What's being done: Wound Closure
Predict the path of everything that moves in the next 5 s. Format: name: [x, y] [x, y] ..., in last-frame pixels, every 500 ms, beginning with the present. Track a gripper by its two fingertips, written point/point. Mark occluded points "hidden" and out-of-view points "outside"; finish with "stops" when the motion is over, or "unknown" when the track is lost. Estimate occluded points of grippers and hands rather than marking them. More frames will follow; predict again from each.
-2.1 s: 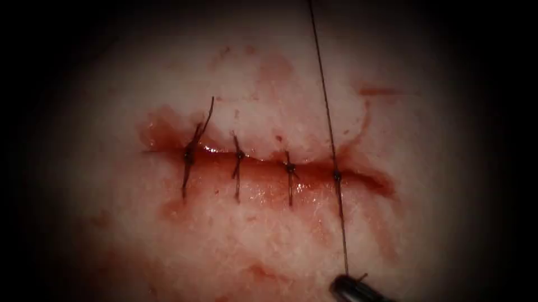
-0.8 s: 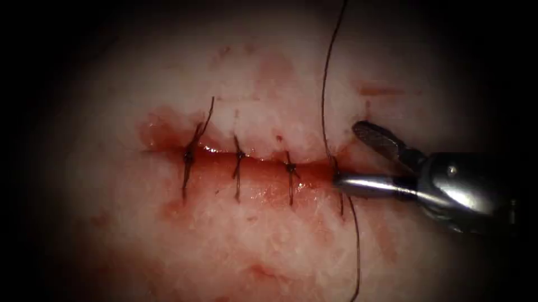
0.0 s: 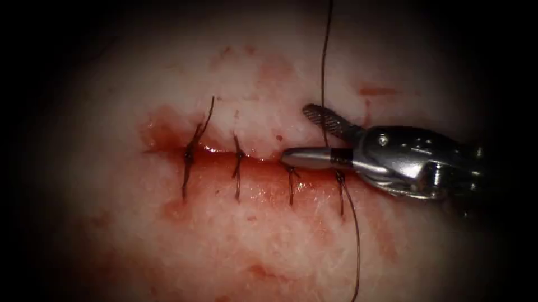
long black suture thread: [323, 86] [322, 86] [437, 172] [376, 147] [315, 122] [296, 122] [306, 141] [287, 152] [253, 174] [245, 161] [245, 148]
left gripper: outside outside outside outside outside outside outside outside [301, 0]/[297, 89] [324, 89]/[308, 180] [351, 185]/[321, 259]
right gripper: [303, 109]/[282, 156] [280, 113]/[259, 159] [273, 148]/[271, 156] [342, 132]/[336, 154] [411, 116]/[402, 153] [433, 115]/[423, 157] [425, 123]/[414, 167] [423, 128]/[412, 173] [421, 132]/[411, 178] [423, 135]/[412, 181] [427, 137]/[416, 183]

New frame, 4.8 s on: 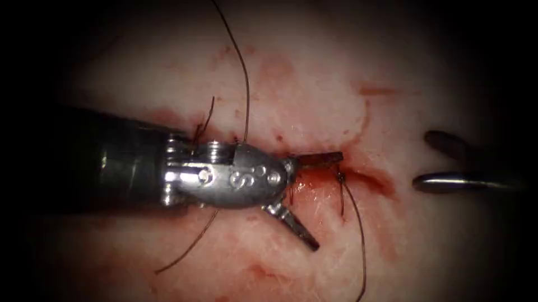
short black suture tail: [364, 251] [364, 251] [364, 251] [358, 246] [340, 228] [319, 198] [319, 201] [319, 203] [319, 206] stops
left gripper: [342, 156]/[317, 247] [368, 220]/[337, 277] [394, 264]/[372, 298] [391, 273]/[382, 287] [363, 238]/[357, 251] [353, 204]/[347, 219] [352, 207]/[347, 221] [353, 211]/[348, 225] [354, 216]/[349, 229] stops
right gripper: [425, 137]/[414, 183] [428, 138]/[417, 183] [428, 138]/[417, 183] [426, 138]/[415, 183] [419, 141]/[408, 190] [391, 154]/[381, 211] [345, 158]/[334, 216] [325, 154]/[317, 212] [306, 151]/[299, 208] [297, 160]/[294, 202] [290, 172]/[291, 195]

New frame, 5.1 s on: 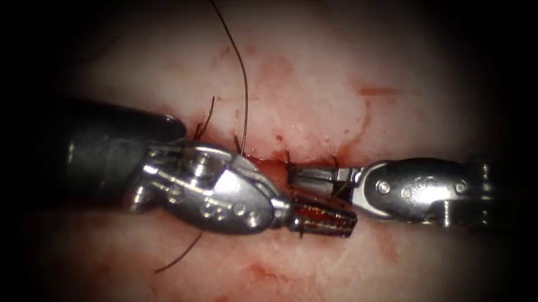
short black suture tail: [319, 208] [261, 173] [118, 87] [114, 82] [110, 78] [107, 75] [100, 83] [101, 76] stops
left gripper: [356, 219]/[351, 233] [303, 187]/[297, 204] [135, 97]/[130, 115] [134, 87]/[124, 124] [134, 76]/[117, 133] [134, 72]/[113, 143] [128, 92]/[103, 160] [122, 58]/[91, 146] [174, 80]/[156, 173] [182, 95]/[169, 185] [181, 104]/[170, 190]
right gripper: [289, 174]/[291, 194] [363, 137]/[346, 195] [377, 135]/[362, 188] [381, 136]/[366, 188] [385, 136]/[370, 189] [387, 137]/[373, 189] [386, 138]/[370, 191] [385, 139]/[369, 192] [391, 127]/[375, 187] [406, 133]/[388, 202] [412, 141]/[395, 214]

